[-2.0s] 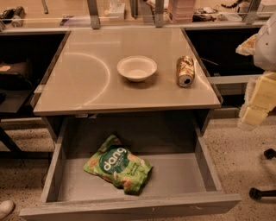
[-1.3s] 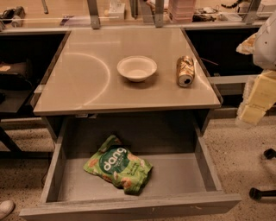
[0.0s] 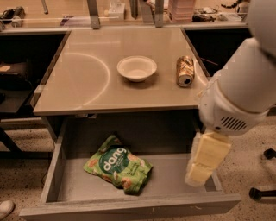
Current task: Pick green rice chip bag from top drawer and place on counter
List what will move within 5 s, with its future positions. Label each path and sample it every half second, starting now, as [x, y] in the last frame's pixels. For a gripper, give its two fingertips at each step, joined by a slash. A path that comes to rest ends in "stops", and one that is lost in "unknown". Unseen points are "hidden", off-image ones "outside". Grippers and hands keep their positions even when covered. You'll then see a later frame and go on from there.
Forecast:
robot gripper: [193, 183]/[199, 96] [167, 183]/[178, 104] [141, 183]/[157, 112] [131, 185]/[149, 119] [113, 180]/[135, 124] [106, 180]/[128, 129] [103, 185]/[125, 136] [96, 191]/[119, 147] [102, 190]/[124, 148] [108, 188]/[129, 148] [110, 189]/[132, 151]

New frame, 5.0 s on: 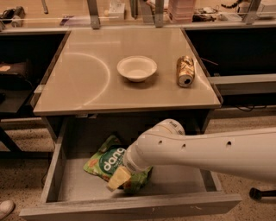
green rice chip bag: [119, 165] [118, 165] [118, 165] [116, 165] [115, 164] [117, 163] [121, 160] [117, 157] [111, 153] [103, 142] [88, 117]
robot gripper: [110, 189]/[132, 151] [110, 191]/[132, 156] [113, 190]/[130, 161] [115, 185]/[123, 172] [116, 182]/[121, 176] [118, 180]/[122, 175] [124, 176]/[128, 171] [121, 175]/[125, 170] [116, 172]/[120, 167] [109, 161]/[113, 156] [94, 136]/[99, 130]

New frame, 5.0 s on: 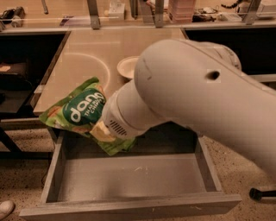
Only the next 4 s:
green rice chip bag: [88, 117] [75, 101] [63, 90] [61, 84] [64, 79] [67, 77] [69, 77] [70, 80] [72, 82]
robot gripper: [94, 136]/[99, 130] [81, 117]/[85, 112] [69, 104]/[73, 98] [66, 96]/[71, 91] [69, 89]/[73, 84] [71, 86]/[75, 82] [73, 85]/[77, 81] [71, 88]/[80, 75] [68, 91]/[84, 69]

